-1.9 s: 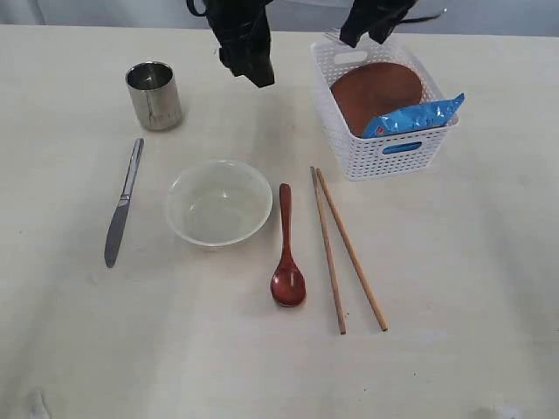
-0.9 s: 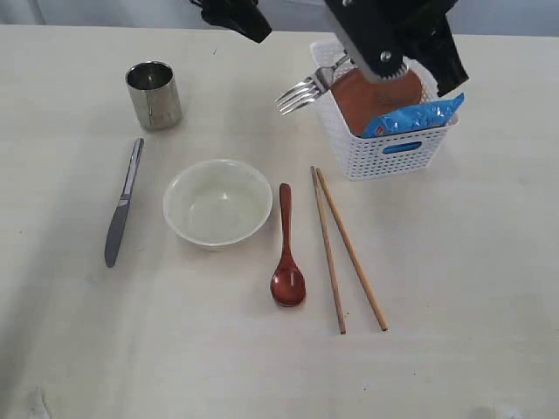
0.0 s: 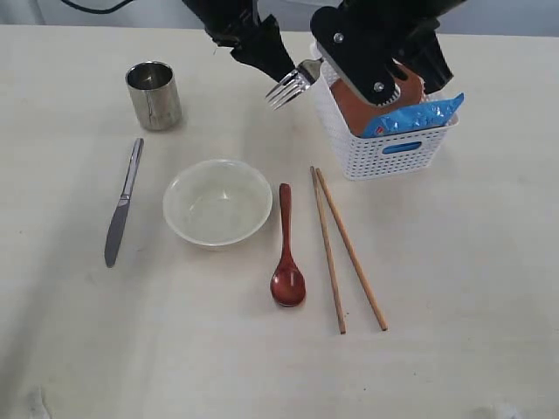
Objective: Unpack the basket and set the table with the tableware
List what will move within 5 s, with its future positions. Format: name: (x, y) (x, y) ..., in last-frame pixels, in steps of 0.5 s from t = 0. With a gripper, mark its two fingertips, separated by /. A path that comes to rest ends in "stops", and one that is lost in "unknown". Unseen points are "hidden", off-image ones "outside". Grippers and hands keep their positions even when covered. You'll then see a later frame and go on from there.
silver fork: (330, 56) (329, 56) (328, 54) (308, 61) (313, 33) (314, 31) (312, 38) (312, 39) (309, 35) (305, 35) (281, 64)
robot's left gripper: (283, 55)/(304, 74) (282, 28)/(303, 47) (293, 51)/(308, 73) (306, 63)/(319, 87) (312, 78)/(313, 80) (314, 77)/(315, 78) (308, 66)/(320, 85) (301, 68)/(310, 84) (306, 69)/(307, 70) (311, 63)/(312, 64) (289, 88)/(290, 88)
robot's right gripper: (343, 43)/(340, 39) (343, 42)/(340, 39) (342, 42)/(339, 38) (320, 46)/(317, 42) (327, 22)/(324, 17) (328, 22)/(325, 18) (328, 26)/(325, 21) (329, 26)/(326, 22) (330, 28)/(327, 23) (345, 49)/outside outside

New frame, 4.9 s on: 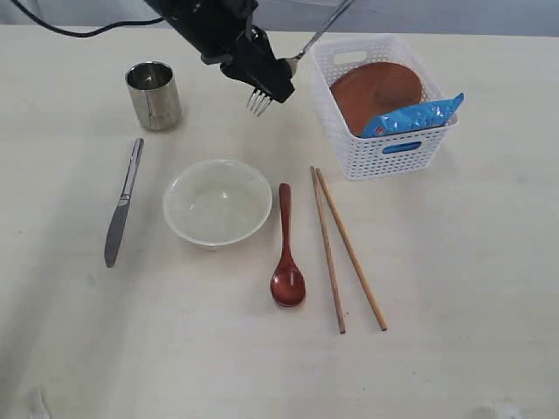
silver fork: (302, 54) (196, 105) (159, 135) (139, 161) (118, 186) (121, 191) (128, 190) (144, 198) (152, 201) stops
robot's left gripper: (297, 90)/(298, 91) (198, 149)/(199, 148) (160, 247)/(161, 247) (101, 225)/(102, 224) (117, 257)/(118, 256) (130, 257)/(131, 256) (136, 252)/(137, 250) (155, 249)/(156, 247) (151, 263)/(152, 261) (153, 250)/(154, 249) (153, 253)/(155, 251)

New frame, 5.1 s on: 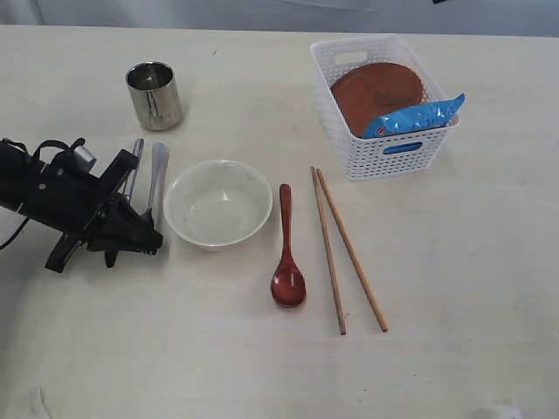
robot's left gripper: (154, 254)/(156, 252) (149, 255)/(151, 253) (142, 263)/(165, 236) (153, 247)/(173, 219) (137, 169)/(138, 169) (92, 150)/(92, 150) (138, 179)/(165, 179) (136, 185)/(163, 180) (148, 193)/(157, 191) (147, 194)/(156, 193) (135, 167)/(162, 164)

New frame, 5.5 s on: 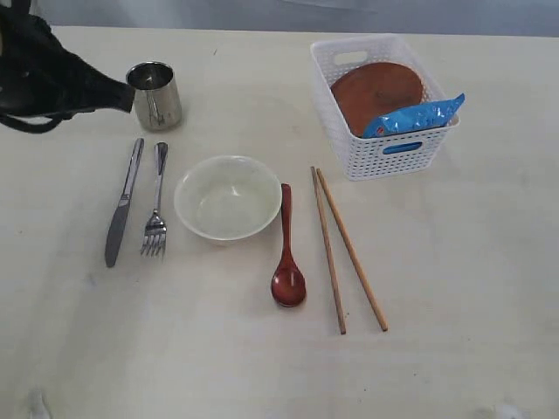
brown round plate: (376, 101) (376, 101) (376, 101) (378, 101) (363, 93) (370, 76) (380, 31) (273, 50) (245, 87) (252, 103) (260, 113)
blue chip bag: (411, 125) (411, 125) (411, 125) (417, 122) (410, 114) (409, 113) (409, 113) (409, 113) (409, 113) (409, 113) (414, 113)
white plastic basket: (383, 107) (383, 107) (383, 107) (384, 105) (371, 100) stops
robot's left gripper: (75, 102)/(85, 104) (82, 105)/(83, 106) (82, 105)/(83, 106) (82, 105)/(83, 106) (82, 105)/(83, 106) (82, 105)/(83, 106) (82, 105)/(83, 106) (75, 118)/(76, 118) (72, 123)/(72, 123) stops
robot's right gripper: outside (377, 70)/(413, 68) (393, 90)/(430, 91) (389, 105)/(426, 109) (397, 91)/(405, 92) (400, 76)/(405, 76) (429, 0)/(435, 1) (325, 30)/(330, 32) (295, 77)/(300, 79) (302, 94)/(307, 96) (300, 106)/(305, 108)

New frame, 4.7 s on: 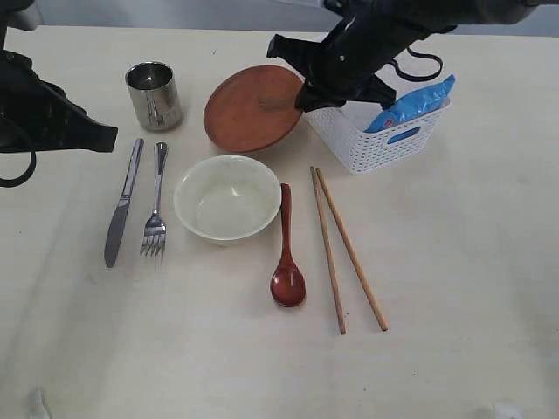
brown round plate: (255, 108) (263, 110) (270, 109) (267, 120) (265, 131) (260, 139) (254, 139) stops
blue chip bag: (409, 113) (417, 113) (425, 113) (431, 113) (437, 113) (440, 113) (440, 113) (440, 113) (444, 110) (409, 65) (326, 38)
white plastic basket: (369, 100) (376, 99) (384, 99) (389, 99) (393, 99) (397, 99) (397, 99) (397, 99) (402, 101) (406, 103) (406, 103)
robot's right gripper: (302, 102)/(306, 104) (301, 103)/(305, 105) (316, 103)/(320, 105) (315, 110)/(323, 114) (302, 77)/(331, 92) (386, 45)/(423, 29) (442, 96)/(444, 52) (448, 134)/(440, 90) (431, 116)/(430, 110) (435, 65)/(435, 64) (280, 24)/(280, 23)

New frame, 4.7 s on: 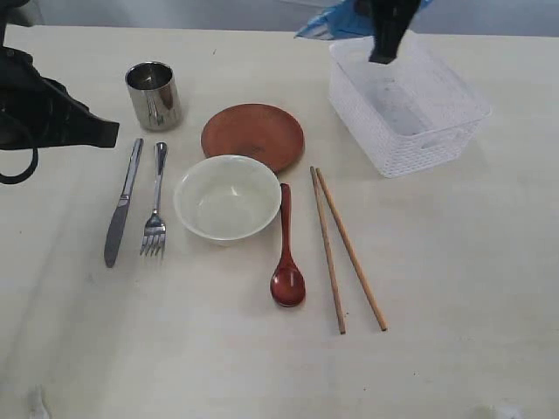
blue chip bag: (364, 16) (292, 58) (274, 91) (268, 107) (271, 124) (272, 131) (272, 135) (269, 137) (265, 136) (266, 136) (273, 133)
robot's right gripper: (366, 11)/(366, 10) (278, 53)/(278, 52) (272, 93)/(272, 92) (256, 122)/(262, 97) (252, 113)/(264, 80) (250, 78)/(265, 53) (297, 100)/(298, 100) (267, 109)/(268, 109) (261, 110)/(261, 109) (256, 122)/(257, 122) (277, 120)/(277, 120)

